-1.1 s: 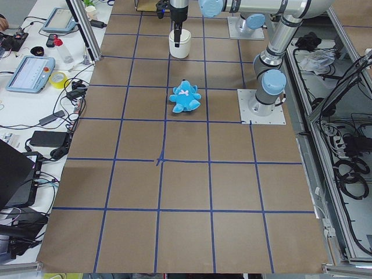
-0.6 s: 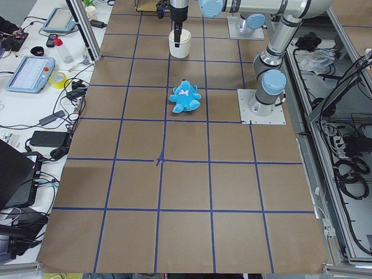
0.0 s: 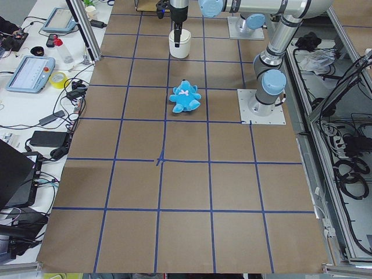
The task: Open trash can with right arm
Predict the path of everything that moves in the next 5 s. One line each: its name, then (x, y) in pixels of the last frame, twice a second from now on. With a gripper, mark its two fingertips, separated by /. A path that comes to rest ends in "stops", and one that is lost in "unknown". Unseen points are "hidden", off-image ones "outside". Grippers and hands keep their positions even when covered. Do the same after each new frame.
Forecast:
right black gripper: outside outside outside outside outside (186, 21)/(186, 20) (183, 24)/(183, 23) (183, 29)/(183, 28) (182, 31)/(182, 30) (182, 23)/(182, 22) (182, 17)/(182, 16)

